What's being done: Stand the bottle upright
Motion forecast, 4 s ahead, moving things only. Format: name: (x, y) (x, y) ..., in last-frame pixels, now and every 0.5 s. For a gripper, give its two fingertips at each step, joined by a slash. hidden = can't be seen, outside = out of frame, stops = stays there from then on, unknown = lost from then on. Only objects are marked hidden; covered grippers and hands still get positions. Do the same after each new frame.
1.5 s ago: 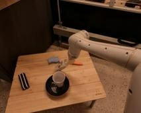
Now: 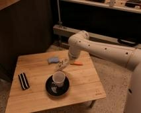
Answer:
clear plastic bottle: (62, 66) (69, 68) (69, 69) (69, 68) stops
robot's right gripper: (69, 65)/(69, 58) (70, 65)/(70, 58) (70, 65)/(70, 59) (70, 67)/(69, 57) (70, 69)/(69, 55) stops

